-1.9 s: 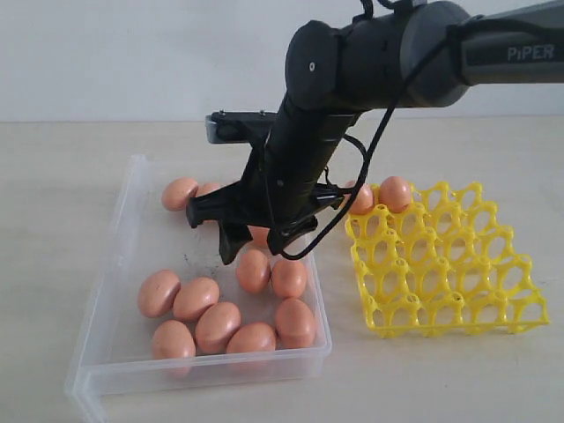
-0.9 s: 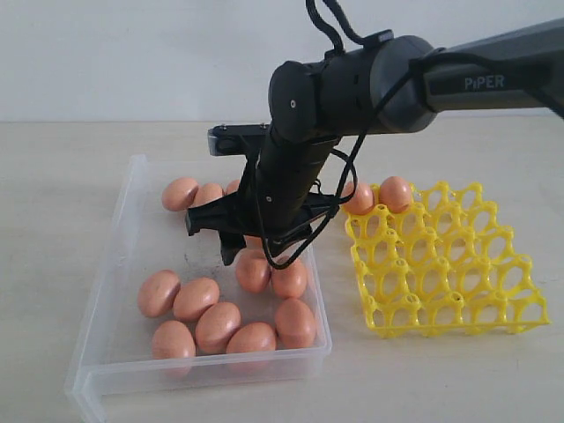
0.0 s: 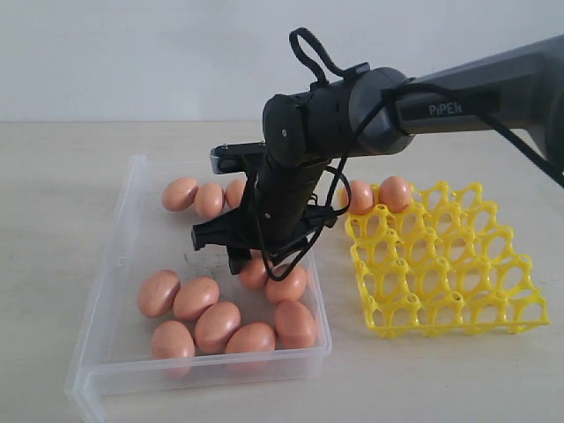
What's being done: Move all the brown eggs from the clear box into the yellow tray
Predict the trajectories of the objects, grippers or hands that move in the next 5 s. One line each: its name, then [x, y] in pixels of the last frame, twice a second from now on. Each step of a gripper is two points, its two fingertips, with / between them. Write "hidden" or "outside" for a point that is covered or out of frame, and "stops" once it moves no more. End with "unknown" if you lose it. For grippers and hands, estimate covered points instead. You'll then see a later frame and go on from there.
brown egg: [254, 270] [226, 252] [205, 195] [218, 171] [354, 149] [444, 159] [457, 171] [443, 173] [438, 176] [436, 179] [437, 186]
brown egg: hidden hidden hidden [256, 235] [253, 230] [255, 232] [258, 243] [270, 252] stops
robot's right gripper: [236, 266]/[270, 259] [201, 249]/[231, 233] [185, 194]/[216, 171] [197, 199]/[227, 172] [334, 161]/[369, 143] [448, 148]/[477, 139] [440, 166]/[466, 159] [428, 164]/[454, 158] [427, 171]/[453, 166] [420, 174]/[447, 167] [421, 184]/[448, 177]

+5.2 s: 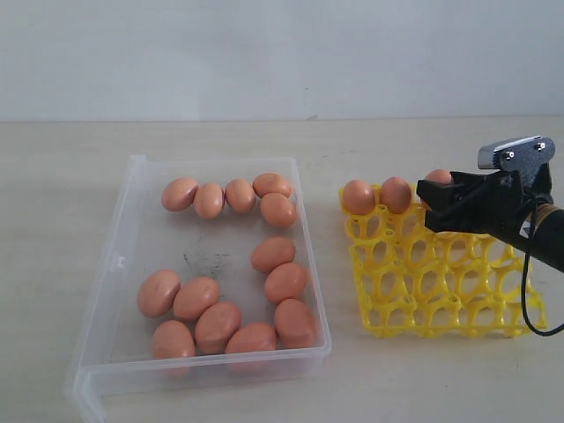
brown egg: [273, 254] [274, 253] [272, 251] [269, 247] [266, 243] [264, 243] [264, 243] [263, 243] [261, 238] hidden hidden
robot's right gripper: [421, 186]/[448, 179] [423, 191]/[450, 183] [422, 192]/[451, 184] [433, 137]/[477, 128] [345, 114]/[347, 113] [249, 95]/[249, 95] [261, 246]/[258, 215] [257, 260]/[252, 230] [257, 249]/[252, 206] [257, 258]/[253, 217] [248, 244]/[253, 216]

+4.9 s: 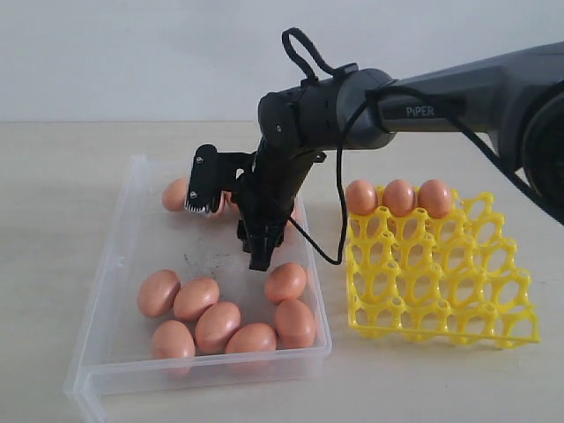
brown egg: hidden [217, 190] [234, 150] hidden [280, 123] [405, 125] [485, 167] [499, 187] [492, 186] [477, 184] [481, 190]
robot's right gripper: [251, 247]/[254, 218] [207, 197]/[223, 179] [227, 166]/[242, 141] [248, 118]/[269, 90] [244, 107]/[273, 92] [434, 132]/[460, 128] [488, 166]/[514, 166] [482, 175]/[508, 175] [477, 181]/[502, 181] [467, 174]/[493, 172] [465, 188]/[491, 188]

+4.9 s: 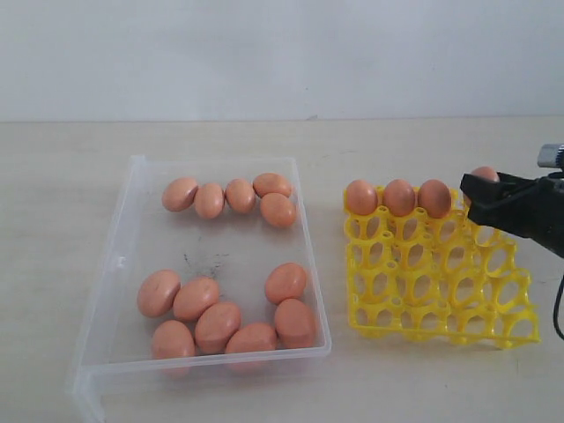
brown egg: [481, 188] [479, 197] [479, 199] stops
robot's right gripper: [467, 180]/[493, 179] [465, 190]/[491, 190] [462, 191]/[494, 190] [463, 158]/[506, 154] [444, 64]/[448, 62] [375, 43]/[375, 43] [203, 122]/[203, 122] [196, 155]/[196, 155] [97, 12]/[97, 12] [250, 27]/[250, 27] outside

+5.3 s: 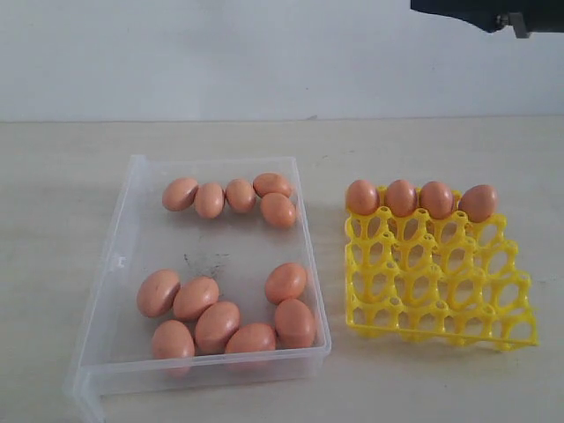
robot's right gripper: outside outside [248, 35]/[248, 35] [237, 97]/[243, 96] [219, 147]/[236, 147] [289, 133]/[289, 133] [451, 19]/[451, 19] [332, 70]/[332, 70] outside outside [130, 80]/[130, 80]

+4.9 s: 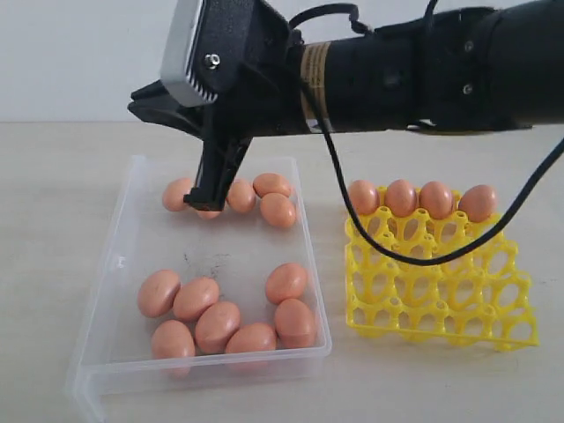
brown egg: [272, 186] [272, 186] [272, 186] [272, 186] hidden [275, 187] hidden hidden hidden hidden [257, 197]
clear plastic box: [206, 277] [206, 277] [206, 277] [206, 277] [206, 277] [206, 277] [206, 277] [208, 276] [217, 275] [220, 274] [223, 273]
robot's right gripper: [135, 100]/[135, 100] [216, 7]/[216, 7] [291, 128]/[291, 128] [271, 197]/[293, 185] [269, 199]/[299, 179] [263, 197]/[293, 177] [251, 213]/[279, 191] [258, 213]/[285, 192] [264, 229]/[291, 207] [278, 239]/[299, 220] [232, 205]/[254, 187]

